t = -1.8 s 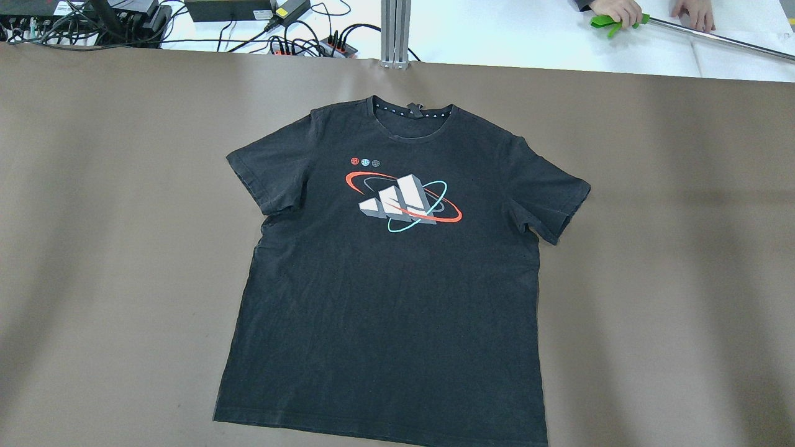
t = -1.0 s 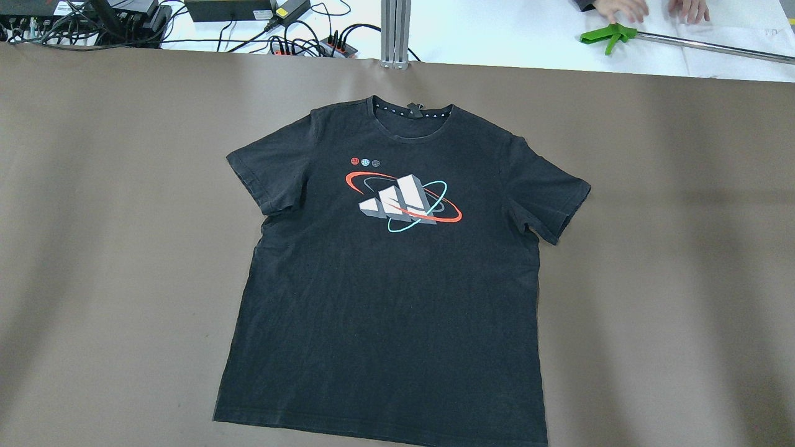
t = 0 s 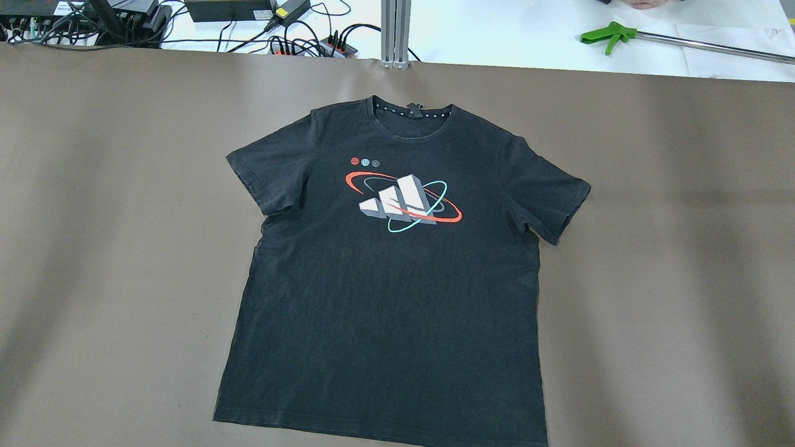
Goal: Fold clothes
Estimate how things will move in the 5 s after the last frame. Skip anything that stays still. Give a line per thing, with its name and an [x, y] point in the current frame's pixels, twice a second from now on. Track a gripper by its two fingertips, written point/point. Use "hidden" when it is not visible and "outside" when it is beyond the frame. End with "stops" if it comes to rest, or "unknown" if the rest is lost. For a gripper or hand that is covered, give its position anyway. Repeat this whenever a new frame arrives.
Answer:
robot's left gripper: outside outside/[1, 73] [50, 45]/[95, 56] [146, 68]/[183, 71] [191, 79]/[228, 80] [202, 88]/[239, 90] [203, 92]/[239, 94] [203, 96]/[239, 98] [198, 99]/[233, 102] stops
robot's right gripper: outside outside [730, 133]/[782, 122] [676, 133]/[721, 129] [631, 155]/[672, 153] [585, 170]/[623, 169] [576, 182]/[613, 181] [574, 189]/[609, 188] [574, 192]/[597, 191] [577, 188]/[578, 188] [558, 173]/[559, 173]

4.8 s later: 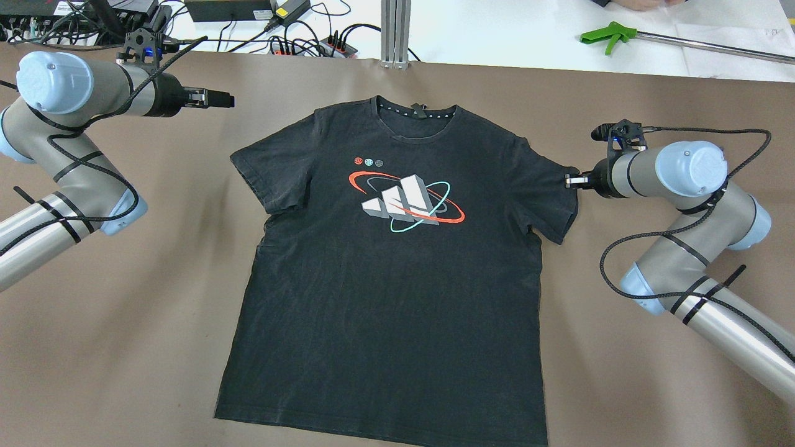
robot's left gripper: [197, 99]/[232, 102] [196, 99]/[231, 102] [191, 104]/[226, 107] [187, 106]/[222, 109] [213, 125]/[247, 130] [226, 147]/[261, 156] [220, 149]/[255, 160] [223, 149]/[254, 159] [228, 153]/[252, 160] [235, 154]/[249, 158] [249, 148]/[251, 148]
robot's right gripper: [571, 183]/[572, 183] [527, 153]/[528, 153] [468, 140]/[470, 140] [440, 153]/[467, 153] [442, 148]/[482, 149] [459, 147]/[499, 148] [465, 150]/[505, 152] stops

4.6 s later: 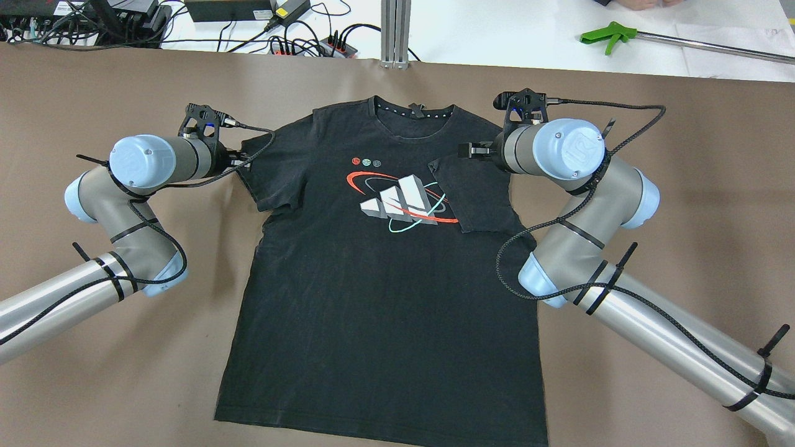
robot's left gripper: [242, 154]/[245, 155] [254, 142]/[255, 142] [289, 132]/[290, 133] [354, 141]/[355, 141] [357, 135]/[373, 136] [358, 128]/[400, 127] [338, 148]/[380, 143] [302, 190]/[343, 187] [253, 244]/[294, 239] [197, 268]/[240, 262] [187, 269]/[230, 264]
robot's right gripper: [467, 152]/[507, 153] [467, 152]/[507, 153] [469, 153]/[508, 154] [472, 155]/[511, 156] [472, 156]/[511, 156] [464, 157]/[504, 159] [492, 196]/[533, 200] [527, 241]/[568, 251] [539, 320]/[577, 331] [518, 394]/[557, 398] [533, 418]/[568, 419]

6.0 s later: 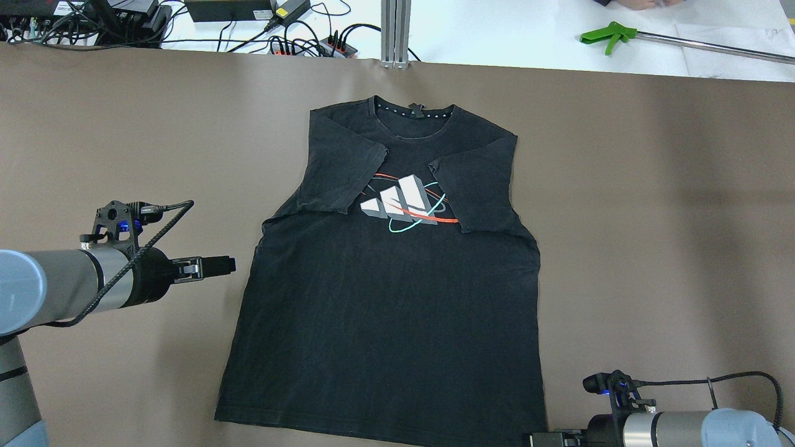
robot's left gripper: [190, 269]/[233, 264] [192, 268]/[235, 263] [192, 268]/[235, 263] [194, 282]/[235, 277] [202, 347]/[244, 343] [205, 387]/[247, 385] [207, 400]/[249, 399] [209, 409]/[250, 408] [218, 410]/[255, 410] [247, 409]/[252, 409] [253, 394]/[255, 394]
robot's right gripper: [525, 440]/[559, 440] [524, 441]/[544, 441] [532, 442]/[532, 442] [529, 442]/[530, 442] [528, 438]/[529, 438] stops

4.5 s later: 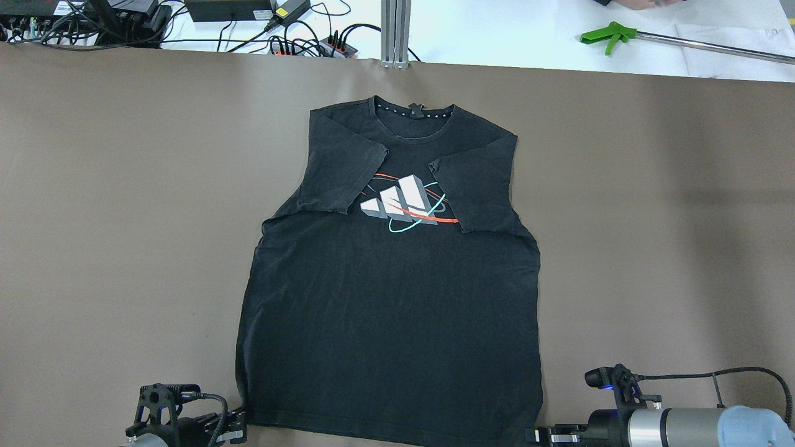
black printed t-shirt: [397, 283] [397, 283] [406, 307] [410, 299] [414, 285] [417, 272] [415, 261] [412, 249] [406, 234] [402, 228] [401, 228]
robot's left gripper: [248, 409]/[252, 409] [253, 393]/[256, 393] [259, 409]/[261, 408] [227, 439]/[228, 440] [250, 380]/[252, 380] [295, 255]/[298, 254] [301, 181]/[304, 180] [298, 160]/[300, 158] [280, 144]/[283, 143] [286, 135]/[288, 134] [294, 130]/[297, 128]
robot's right gripper: [527, 434]/[528, 434] [525, 437]/[525, 437] outside outside [581, 362]/[582, 362] [575, 284]/[575, 285] [571, 230]/[571, 230] [564, 193]/[565, 194] [565, 177]/[566, 177] [556, 165]/[557, 166] [542, 156]/[550, 161]

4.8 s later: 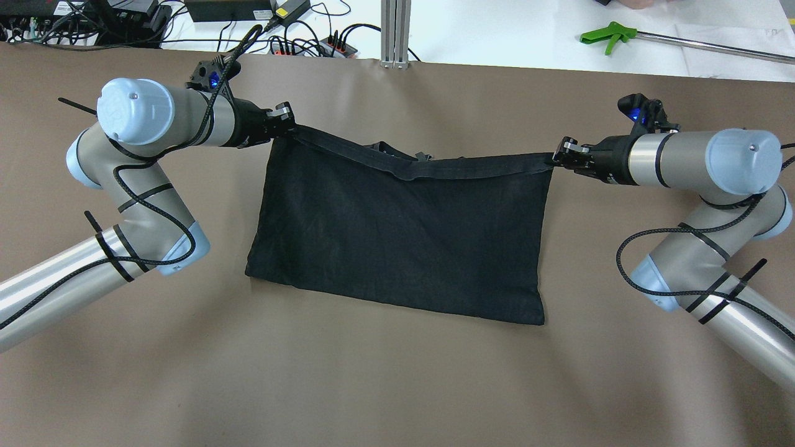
black printed t-shirt: [402, 227] [399, 228] [399, 228] [399, 228] [399, 228] [399, 228] [398, 238] [397, 256] [395, 302] [395, 323] [395, 323]
robot's left gripper: [294, 130]/[296, 129] [279, 130]/[301, 119] [272, 121]/[306, 102] [272, 113]/[306, 93] [272, 112]/[306, 92] [275, 112]/[309, 92] [275, 112]/[310, 91] [271, 110]/[305, 90] [250, 119]/[284, 99] [241, 128]/[275, 109] [240, 159]/[274, 141]
robot's right gripper: [547, 159]/[548, 159] [541, 153]/[563, 166] [546, 184]/[578, 203] [543, 257]/[577, 274] [516, 292]/[550, 306] [514, 300]/[546, 313] [523, 308]/[524, 309] [498, 339]/[499, 339] [441, 446]/[443, 446] outside [445, 381]/[484, 387]

